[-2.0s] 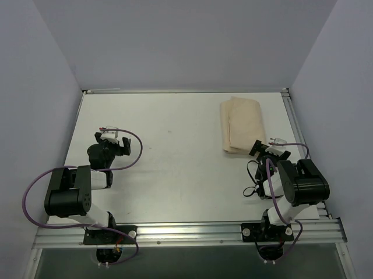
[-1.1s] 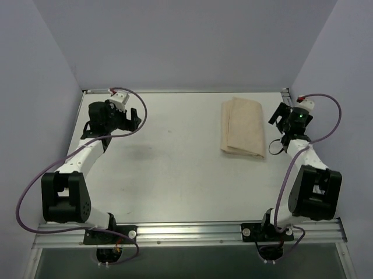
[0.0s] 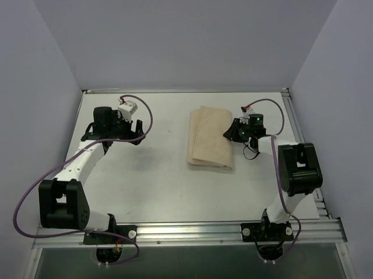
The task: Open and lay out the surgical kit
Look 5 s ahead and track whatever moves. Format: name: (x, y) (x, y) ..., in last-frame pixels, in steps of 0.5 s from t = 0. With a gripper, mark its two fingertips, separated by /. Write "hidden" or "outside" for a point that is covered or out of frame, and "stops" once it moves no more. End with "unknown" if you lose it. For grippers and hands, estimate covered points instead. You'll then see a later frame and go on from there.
beige wrapping cloth: (210, 138) (208, 141) (206, 143) (205, 144) (206, 144) (209, 144) (215, 144) (222, 145) stops
robot's left gripper: (131, 129)/(145, 136) (132, 132)/(146, 139) (131, 132)/(145, 138) (131, 132)/(145, 138) (131, 133)/(145, 139) (131, 133)/(145, 139) (138, 126)/(152, 134) (193, 135)/(201, 153) (218, 158)/(219, 177) (220, 159)/(221, 165) (206, 147)/(206, 147)
robot's right gripper: (225, 135)/(228, 135) (213, 124)/(226, 124) (180, 161)/(192, 154) (184, 160)/(192, 155) (186, 160)/(189, 158) (200, 149)/(201, 148) (233, 138)/(235, 138) (268, 148)/(269, 149) (279, 153)/(286, 162) (278, 153)/(285, 163) (265, 154)/(273, 162)

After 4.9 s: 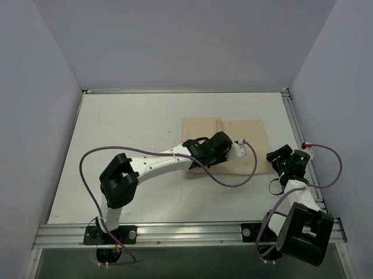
beige wrapping cloth: (227, 146) (207, 143) (195, 146) (195, 146) (194, 147) (191, 147) (191, 147) (190, 145) (187, 140) stops
robot's left gripper: (213, 155)/(213, 155) (146, 140)/(146, 140) (125, 152)/(133, 156) (113, 134)/(126, 139) (137, 148)/(141, 150) (132, 140)/(138, 141) (136, 112)/(146, 115) (140, 118)/(142, 118) (135, 117)/(135, 117) (127, 116)/(133, 116) (132, 105)/(138, 106)
robot's right gripper: (268, 154)/(275, 163) (245, 146)/(253, 152) (241, 137)/(251, 143) (244, 137)/(256, 141) (246, 131)/(257, 135) (246, 118)/(253, 120) (249, 125)/(258, 128) (250, 128)/(252, 128) (246, 119)/(247, 120) (245, 108)/(250, 109) (244, 117)/(249, 118)

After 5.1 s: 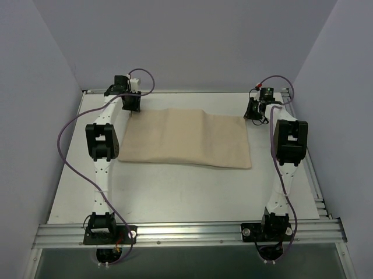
beige wrapping cloth: (186, 138) (186, 138) (186, 138) (186, 138) (186, 138) (186, 137) (186, 136) (186, 138) (186, 143) (183, 150) (181, 157)
robot's left gripper: (133, 110)/(140, 110) (136, 110)/(136, 110) (137, 106)/(137, 106) (137, 106)/(137, 106) (137, 106)/(137, 106) (136, 107)/(136, 107) (130, 98)/(130, 98) (124, 120)/(124, 120) (119, 153)/(119, 153) (106, 182)/(106, 182) (99, 180)/(99, 180)
robot's right gripper: (245, 117)/(248, 118) (245, 118)/(247, 118) (248, 114)/(250, 114) (242, 116)/(246, 117) (241, 119)/(244, 119) (243, 118)/(244, 119) (245, 112)/(247, 112) (247, 129)/(248, 129) (250, 162)/(251, 163) (251, 185)/(252, 186) (251, 198)/(253, 199)

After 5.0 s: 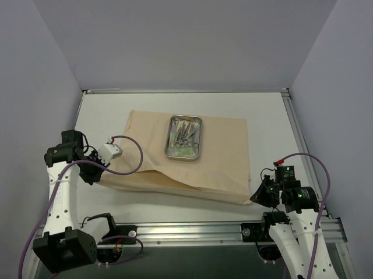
beige wrapping cloth: (181, 158) (182, 168) (182, 169) (182, 170) (183, 170) (184, 167) (185, 153) stops
metal tray of surgical instruments: (184, 137) (184, 137) (184, 137) (184, 137) (184, 136) (187, 128) (185, 117) stops
robot's left gripper: (99, 180)/(99, 180) (86, 174)/(94, 184) (87, 146)/(103, 156) (115, 116)/(130, 120) (127, 120)/(130, 120) (133, 113)/(133, 113) (128, 100)/(134, 101) (119, 101)/(129, 103) (105, 162)/(111, 166) (114, 169)/(120, 175) (118, 169)/(122, 175)
robot's right gripper: (251, 199)/(252, 200) (250, 201)/(256, 203) (242, 161)/(253, 165) (238, 125)/(249, 129) (237, 118)/(239, 119) (240, 109)/(242, 110) (237, 95)/(242, 99) (245, 105)/(256, 110) (234, 132)/(245, 135) (230, 143)/(240, 145) (229, 147)/(240, 150)

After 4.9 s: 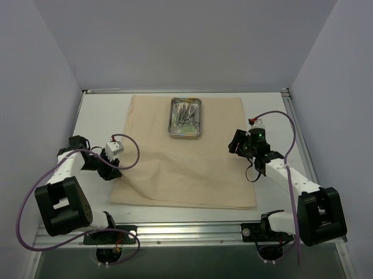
robot's left gripper: (118, 169)/(122, 175) (120, 170)/(120, 170) (120, 166)/(120, 166) (124, 160)/(124, 160) (125, 160)/(125, 160) (125, 159)/(125, 160) (122, 161)/(126, 163) (124, 160)/(128, 161) (127, 161)/(130, 162) (129, 167)/(129, 167) (109, 185)/(109, 185)
robot's right gripper: (230, 146)/(240, 148) (228, 149)/(238, 152) (195, 153)/(205, 152) (142, 174)/(151, 167) (132, 168)/(141, 161) (135, 166)/(137, 165) (140, 159)/(141, 159) (139, 161)/(141, 160) (139, 161)/(141, 160) (135, 163)/(142, 159) (146, 166)/(155, 162)

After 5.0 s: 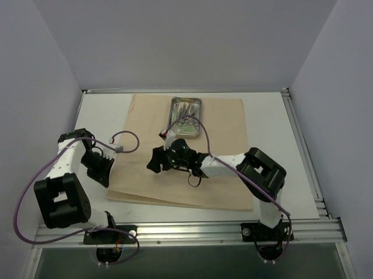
metal tray of surgical instruments: (185, 117) (184, 117) (184, 118) (184, 118) (184, 117) (184, 117) (184, 119) (185, 120) (186, 120) (195, 120) (213, 120)
robot's left gripper: (108, 186)/(108, 186) (106, 193)/(106, 193) (103, 195)/(106, 197) (102, 151)/(111, 156) (114, 146)/(124, 147) (123, 145)/(123, 145) (125, 150)/(125, 150) (116, 152)/(123, 153) stops
robot's right gripper: (148, 166)/(157, 161) (196, 162)/(208, 162) (222, 162)/(234, 166) (240, 151)/(253, 156) (241, 138)/(243, 138) (239, 130)/(240, 131) (244, 139)/(249, 141) (217, 114)/(227, 115) (200, 122)/(208, 122) (202, 122)/(204, 122) (223, 119)/(224, 118)

